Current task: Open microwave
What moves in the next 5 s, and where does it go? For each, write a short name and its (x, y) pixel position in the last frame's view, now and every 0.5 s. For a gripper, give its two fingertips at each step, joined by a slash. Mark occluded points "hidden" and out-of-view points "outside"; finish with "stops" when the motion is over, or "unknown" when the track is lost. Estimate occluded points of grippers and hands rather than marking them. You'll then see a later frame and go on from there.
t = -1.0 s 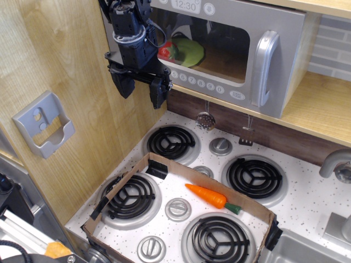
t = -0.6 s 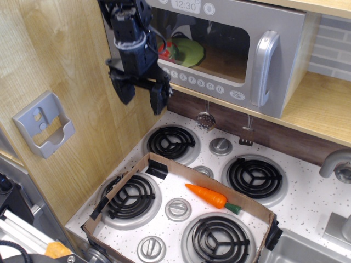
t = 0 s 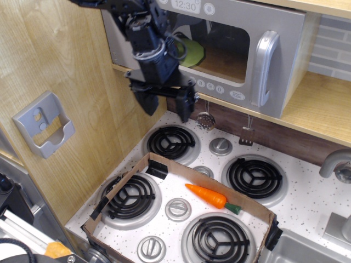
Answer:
grey microwave door with handle: (201, 47) (201, 47) (201, 47) (201, 47) (201, 47) (201, 47) (199, 48) (196, 52) (190, 58) (191, 56) (186, 61)
black two-finger gripper: (151, 115)/(185, 122) (182, 102)/(220, 110) (207, 97)/(248, 106) (232, 92)/(276, 104) (231, 84)/(274, 96) (228, 78)/(265, 90) (237, 87)/(261, 94) (233, 99)/(251, 104) (182, 127)/(228, 134) (228, 180)/(282, 181) (279, 157)/(333, 169)

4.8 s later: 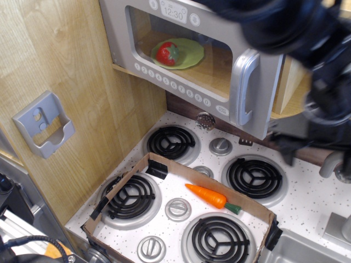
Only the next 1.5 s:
grey microwave door with handle: (192, 56) (177, 68) (161, 81) (149, 90)
black two-finger gripper: (289, 165)/(347, 176) (265, 145)/(312, 159) (240, 124)/(278, 141) (221, 108)/(250, 127)

